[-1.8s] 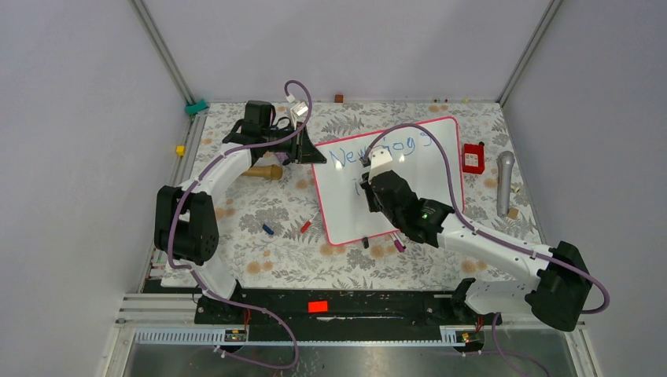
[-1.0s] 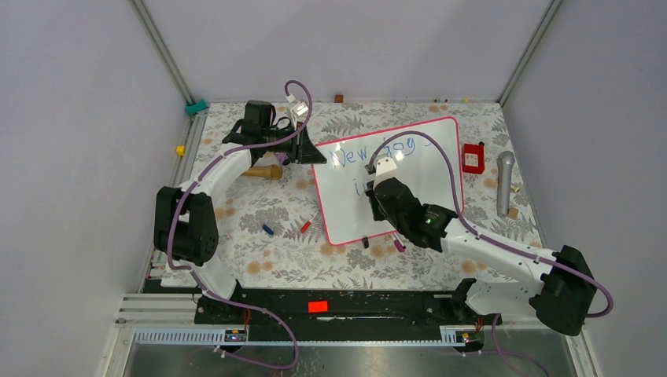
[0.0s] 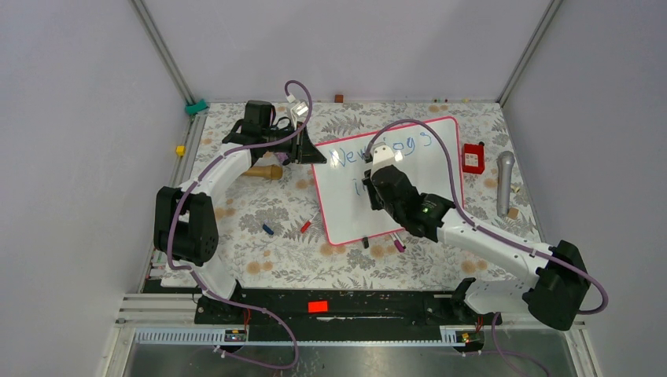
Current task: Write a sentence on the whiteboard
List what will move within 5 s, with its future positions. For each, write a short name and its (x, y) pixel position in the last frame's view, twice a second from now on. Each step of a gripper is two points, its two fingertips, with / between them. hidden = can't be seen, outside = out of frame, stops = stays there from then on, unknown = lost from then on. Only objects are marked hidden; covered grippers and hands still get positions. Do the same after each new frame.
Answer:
blue marker: (368, 183) (370, 183) (377, 188) (390, 191) (400, 193) (393, 197) (390, 193) (386, 190) (386, 187) stops
robot's right gripper: (371, 188)/(373, 187) (372, 188)/(374, 187) (376, 195)/(378, 195) (387, 188)/(389, 188) (399, 190)/(401, 189) (390, 195)/(392, 194) (387, 192)/(389, 191) (383, 189)/(385, 188) (384, 186)/(386, 185) stops

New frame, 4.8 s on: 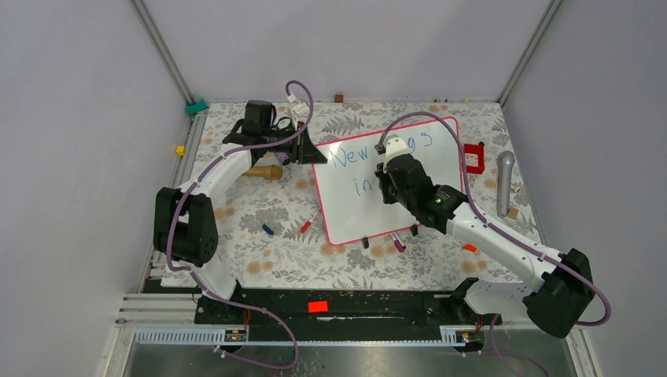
blue marker: (384, 184) (384, 187) (384, 189) (388, 186) (392, 182) (391, 185) (392, 184) (390, 182) (391, 183) (394, 181) (397, 181)
robot's right gripper: (382, 184)/(384, 183) (379, 187)/(381, 186) (384, 191)/(386, 190) (390, 185)/(393, 184) (391, 182)/(393, 181) (388, 187)/(390, 186) (393, 186)/(395, 185) (388, 182)/(390, 181) (391, 181)/(393, 181) stops

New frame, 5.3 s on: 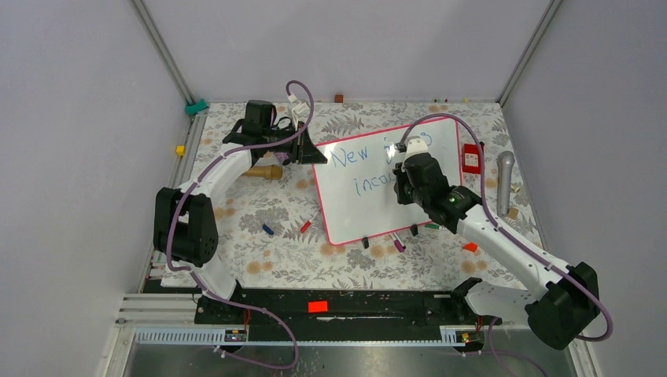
blue marker: (399, 186) (399, 181) (400, 181) (401, 183) (404, 184) (407, 183) (408, 179) (408, 178) (410, 184) (410, 179) (413, 174)
robot's right gripper: (397, 187)/(399, 186) (397, 183)/(399, 182) (398, 179)/(400, 178) (399, 183)/(401, 183) (402, 185)/(404, 184) (404, 182)/(406, 181) (406, 177)/(409, 177) (406, 176)/(408, 176) (409, 186)/(411, 186) (407, 179)/(409, 179) (410, 174)/(412, 174)

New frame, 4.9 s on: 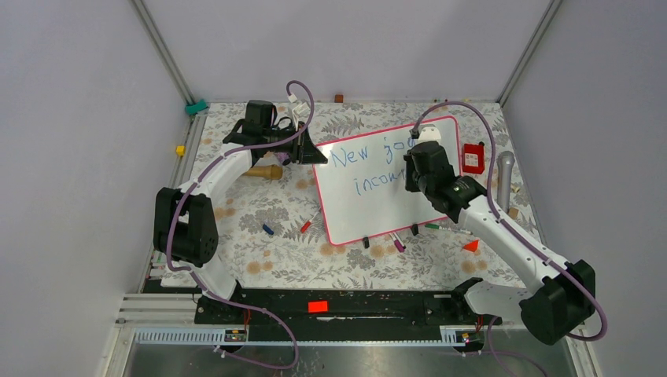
red-framed whiteboard: (390, 180) (390, 180) (390, 180) (384, 180) (383, 180) (381, 180) (378, 182) (374, 183) (367, 186) (362, 188) (373, 185)
blue marker: (411, 174) (419, 173) (420, 174) (439, 170) hidden hidden hidden hidden hidden hidden (435, 171)
robot's left gripper: (326, 159)/(327, 159) (326, 159)/(327, 160) (324, 158)/(325, 159) (317, 160)/(318, 161) (317, 161)/(318, 163) (316, 163)/(317, 164) (309, 164)/(310, 165) (311, 164)/(311, 165) (298, 163)/(299, 164) (296, 166)/(297, 167) (307, 165)/(308, 166)
robot's right gripper: (409, 175)/(411, 174) (417, 170)/(419, 170) (417, 171)/(419, 171) (435, 167)/(437, 167) (469, 148)/(470, 149) (450, 155)/(451, 156) (446, 169)/(447, 170) (456, 144)/(456, 145) (433, 169)/(434, 170) (438, 175)/(440, 176) (423, 172)/(425, 173)

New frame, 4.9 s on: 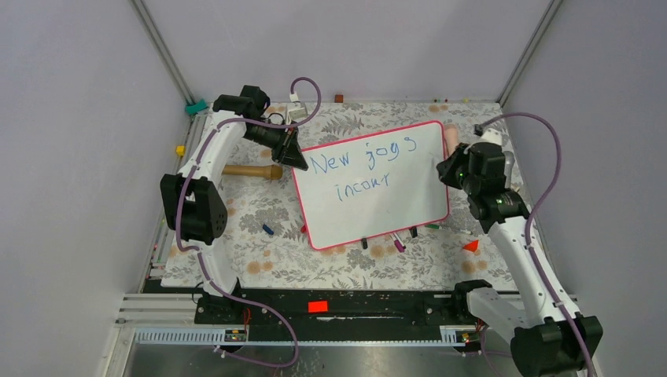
blue marker: (441, 168) (411, 185) (410, 185) (410, 183) (406, 179) (405, 182) (408, 186) (408, 181) (409, 183) (410, 183) (414, 181)
robot's right gripper: (439, 166)/(441, 166) (408, 185)/(410, 185) (406, 184)/(408, 184) (406, 182)/(408, 182) (404, 178)/(406, 178) (402, 182)/(404, 182) (406, 185)/(408, 185) (405, 179)/(407, 179) (405, 178)/(407, 178) (408, 182)/(410, 182) (412, 178)/(414, 178)

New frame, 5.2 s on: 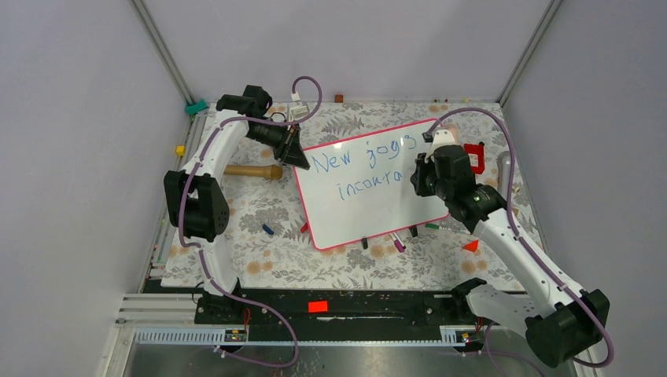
blue marker: (416, 179) (415, 175) (412, 175) (413, 178) (415, 175) (415, 175) (415, 185) (413, 185) (424, 179) (425, 175) (428, 173)
robot's right gripper: (413, 178)/(416, 178) (413, 174)/(415, 174) (409, 174)/(411, 174) (413, 180)/(415, 179) (413, 174)/(415, 174) (413, 176)/(415, 176) (412, 187)/(414, 187) (408, 185)/(410, 185) (420, 178)/(422, 178) (421, 174)/(423, 174) (426, 172)/(428, 172)

